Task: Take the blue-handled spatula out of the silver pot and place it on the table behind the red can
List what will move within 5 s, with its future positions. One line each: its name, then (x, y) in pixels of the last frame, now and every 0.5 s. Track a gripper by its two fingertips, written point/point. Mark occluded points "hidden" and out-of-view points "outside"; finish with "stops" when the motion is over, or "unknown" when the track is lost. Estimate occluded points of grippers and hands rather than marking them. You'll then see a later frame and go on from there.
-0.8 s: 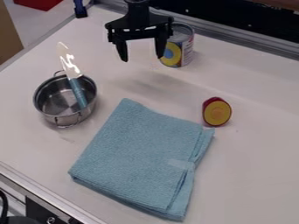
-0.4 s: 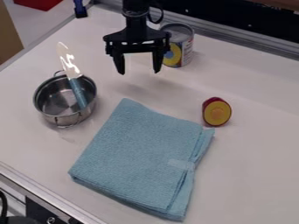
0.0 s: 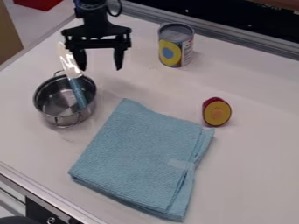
blue-handled spatula: (73, 76) (73, 76) (73, 76) (73, 76) (73, 76) (73, 77) (71, 79) (67, 78) (64, 60) (85, 47) (130, 51)
black robot gripper: (83, 70)/(118, 70) (58, 79)/(95, 78) (45, 89)/(82, 87) (49, 97)/(86, 94) (54, 102)/(90, 98) (53, 107)/(89, 103) (59, 111)/(86, 107) (66, 107)/(81, 105) (64, 87)/(78, 84) (93, 74)/(107, 68) (146, 74)/(154, 66)

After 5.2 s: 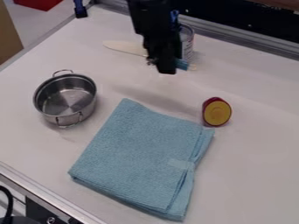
blue-handled spatula: (149, 54) (175, 52) (212, 71) (225, 83) (228, 92) stops
black robot gripper: (167, 74)/(173, 66) (198, 68)/(200, 60) (234, 87)/(235, 79) (247, 100)/(249, 91) (249, 106)/(252, 95) (246, 107)/(251, 87) (231, 94)/(246, 76) (204, 89)/(232, 74) (165, 87)/(201, 80) (120, 71)/(156, 71) (110, 63)/(145, 64)

